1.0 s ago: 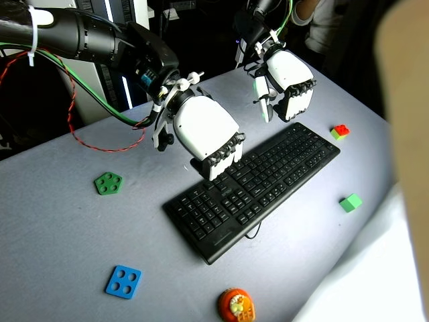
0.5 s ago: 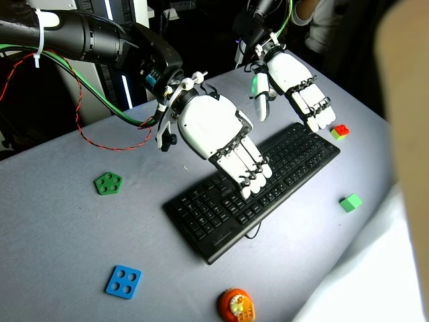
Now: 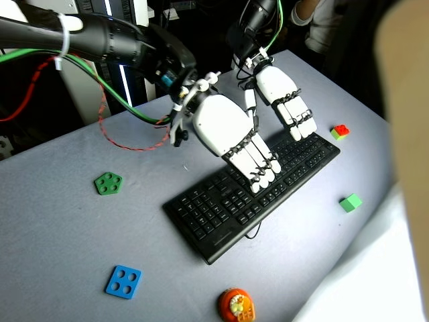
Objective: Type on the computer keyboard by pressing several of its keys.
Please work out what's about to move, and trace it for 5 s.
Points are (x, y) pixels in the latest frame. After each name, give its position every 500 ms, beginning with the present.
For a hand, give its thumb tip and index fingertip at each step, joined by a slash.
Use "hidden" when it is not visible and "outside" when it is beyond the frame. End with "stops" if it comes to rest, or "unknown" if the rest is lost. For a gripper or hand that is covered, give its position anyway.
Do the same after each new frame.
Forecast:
left white robot hand: (255, 131)/(278, 170) (255, 133)/(280, 171) (257, 134)/(278, 169) (258, 135)/(278, 168) (259, 136)/(279, 167) (260, 137)/(272, 163) (261, 137)/(270, 163) (261, 137)/(274, 161) (261, 137)/(273, 163) (259, 137)/(271, 163) (245, 135)/(263, 164)
right white robot hand: (253, 121)/(298, 138) (253, 126)/(294, 152) (255, 128)/(296, 155) (255, 130)/(295, 156) (255, 132)/(293, 157) (257, 133)/(293, 158) (258, 132)/(292, 158) (258, 132)/(293, 158) (259, 132)/(293, 159) (264, 132)/(298, 159) (269, 140)/(309, 153)

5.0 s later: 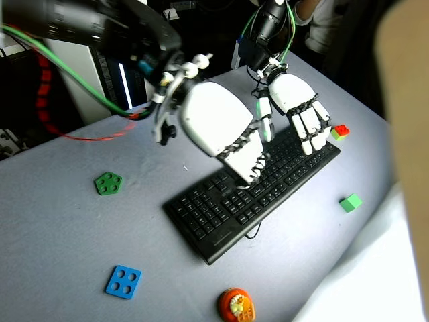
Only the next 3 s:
left white robot hand: (245, 135)/(263, 164) (242, 135)/(260, 161) (241, 135)/(260, 162) (242, 135)/(262, 162) (241, 135)/(261, 160) (239, 135)/(255, 153) (237, 133)/(249, 149)
right white robot hand: (269, 140)/(309, 153) (266, 144)/(307, 154) (271, 144)/(305, 155) (276, 141)/(306, 154) (262, 137)/(302, 153) (271, 121)/(299, 131) (270, 111)/(288, 118)

